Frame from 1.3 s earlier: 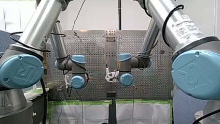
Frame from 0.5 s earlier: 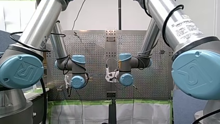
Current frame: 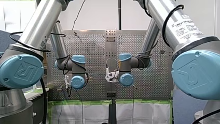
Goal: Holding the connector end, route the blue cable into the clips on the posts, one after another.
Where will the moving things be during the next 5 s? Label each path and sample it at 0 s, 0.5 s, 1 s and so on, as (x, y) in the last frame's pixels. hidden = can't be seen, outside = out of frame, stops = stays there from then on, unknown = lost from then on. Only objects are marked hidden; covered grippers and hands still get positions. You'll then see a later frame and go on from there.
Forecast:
blue cable: (81, 101) (80, 101) (80, 102) (80, 102) (80, 103) (80, 100) (80, 97) (78, 94) (73, 90) (73, 86) (74, 82)
robot's left gripper: (87, 76) (87, 76) (86, 76) (86, 81) (86, 81) (86, 81) (87, 76) (83, 70) (79, 61) (78, 50) (77, 43)
robot's right gripper: (117, 74) (117, 74) (117, 74) (117, 74) (116, 79) (117, 82) (114, 71) (112, 55) (111, 52) (107, 51) (104, 45)

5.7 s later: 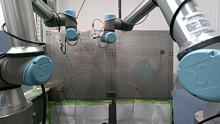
blue cable: (72, 77) (71, 76) (66, 74) (67, 74) (66, 75) (65, 75) (64, 75) (64, 75) stops
robot's left gripper: (75, 36) (72, 34) (70, 29) (70, 30) (70, 33) (70, 32) (71, 32) (70, 34) (69, 36) (70, 38) (71, 38)
robot's right gripper: (99, 37) (97, 34) (96, 36) (95, 33) (95, 36) (95, 36) (96, 35) (96, 35) (97, 34) (97, 36) (97, 36)

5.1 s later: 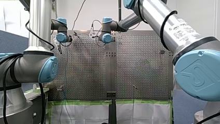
blue cable: (66, 75) (68, 75) (70, 75) (71, 74) (71, 74) (71, 74) stops
robot's left gripper: (71, 38) (69, 38) (70, 40) (69, 41) (71, 32) (74, 31) (74, 31) (74, 31) (75, 31) (81, 31) (84, 31)

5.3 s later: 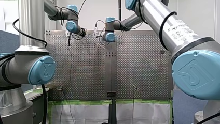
blue cable: (70, 72) (71, 72) (71, 72) (70, 72) (70, 72) (68, 72) (67, 72) (66, 72) (65, 72) (64, 71) (64, 70)
robot's left gripper: (85, 33) (85, 34) (85, 35) (84, 34) (83, 34) (84, 35) (87, 40) (91, 44) (93, 48) (95, 53) (100, 62)
robot's right gripper: (101, 36) (101, 36) (101, 36) (102, 36) (102, 36) (102, 37) (106, 43) (109, 50) (112, 55) (113, 62) (116, 68)

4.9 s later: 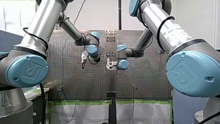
blue cable: (64, 71) (63, 68) (62, 64) (69, 62) (75, 61) (80, 63) (83, 63) (86, 63) (89, 64) (90, 64) (92, 65)
robot's left gripper: (99, 59) (101, 66) (104, 75) (107, 81) (110, 88) (114, 89) (116, 88) (122, 88) (125, 88) (127, 92) (130, 90)
robot's right gripper: (115, 66) (119, 75) (122, 80) (126, 83) (129, 90) (133, 93) (137, 93) (143, 91) (149, 89) (147, 90) (147, 90)

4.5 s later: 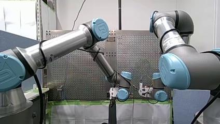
blue cable: (90, 64) (92, 65) (94, 65) stops
robot's left gripper: (127, 92) (130, 90) (130, 93) (131, 92) (133, 92) (134, 90) (135, 90) (132, 89) stops
robot's right gripper: (147, 90) (147, 90) (153, 90) (152, 92) (153, 90) (154, 93) (154, 92) (153, 91) (152, 91) (153, 90) (153, 92)

